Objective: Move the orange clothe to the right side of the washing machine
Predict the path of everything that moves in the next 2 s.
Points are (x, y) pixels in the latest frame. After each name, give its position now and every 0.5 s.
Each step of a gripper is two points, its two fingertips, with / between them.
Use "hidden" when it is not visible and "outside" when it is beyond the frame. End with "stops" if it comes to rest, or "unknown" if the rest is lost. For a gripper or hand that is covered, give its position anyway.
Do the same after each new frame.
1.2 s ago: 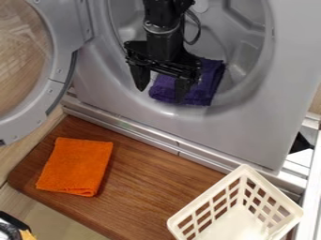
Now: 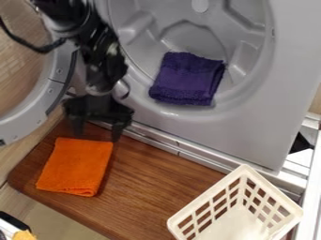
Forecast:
orange cloth: (76, 166) (76, 166) (76, 167) (98, 174) (132, 184)
black robot gripper: (78, 137)/(115, 142) (62, 165)/(99, 166) (60, 176)/(95, 174) (83, 182)/(118, 181) (116, 193)/(151, 194)

